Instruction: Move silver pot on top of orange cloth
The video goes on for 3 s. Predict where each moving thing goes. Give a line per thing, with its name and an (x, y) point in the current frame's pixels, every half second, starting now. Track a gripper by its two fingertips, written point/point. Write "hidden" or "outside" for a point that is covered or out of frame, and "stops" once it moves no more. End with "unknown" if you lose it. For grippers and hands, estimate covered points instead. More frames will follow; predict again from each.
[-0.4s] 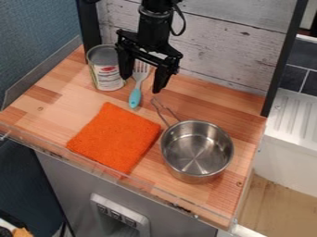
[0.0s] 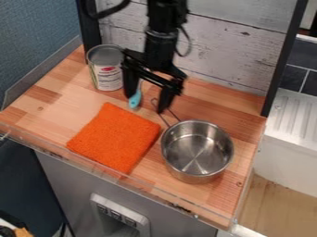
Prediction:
silver pot: (196, 149) (196, 149) (196, 149) (192, 148) (187, 143) (155, 129) (105, 113)
black robot gripper: (129, 97)/(159, 113) (155, 128)/(183, 150) (182, 160)/(207, 186) (196, 175)/(212, 194) (201, 169)/(207, 178) (173, 149)/(179, 157) (125, 131)/(131, 138)

